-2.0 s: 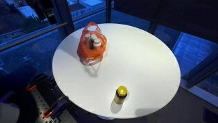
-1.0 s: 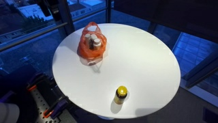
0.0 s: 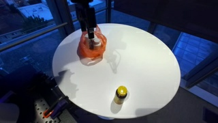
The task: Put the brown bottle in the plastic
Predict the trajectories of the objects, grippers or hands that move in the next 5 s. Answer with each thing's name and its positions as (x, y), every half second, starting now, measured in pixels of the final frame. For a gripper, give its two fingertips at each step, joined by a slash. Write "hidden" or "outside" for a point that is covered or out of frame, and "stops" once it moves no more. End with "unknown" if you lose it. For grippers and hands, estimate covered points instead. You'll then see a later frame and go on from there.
gripper: (91, 39)/(84, 32) (100, 49)/(94, 41) (100, 50)/(94, 41) (104, 55)/(100, 45) (113, 63)/(110, 52) (121, 75)/(119, 63) (125, 86)/(124, 71) (128, 94)/(127, 79) (126, 96)/(126, 81) (123, 98)/(123, 83) (123, 96)/(123, 87)

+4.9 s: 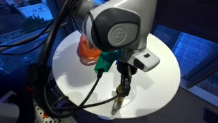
brown bottle with yellow cap: (121, 94) (119, 87) (115, 75) (110, 59) (103, 48) (95, 40) (89, 40) (87, 40) (89, 43) (90, 46) (92, 48)
gripper: (123, 97)/(123, 87) (122, 92)/(122, 83) (118, 73)/(117, 67) (112, 57)/(111, 52) (105, 47)/(103, 42) (96, 39)/(94, 34) (90, 37)/(88, 33) (89, 39)/(86, 35) (90, 41)/(88, 37) (92, 45)/(89, 40) (94, 48)/(91, 44)

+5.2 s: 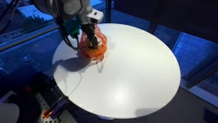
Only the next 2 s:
gripper: (95, 49)/(91, 43) (97, 47)/(92, 39) (97, 42)/(92, 34) (100, 31)/(91, 25) (103, 20)/(88, 16)

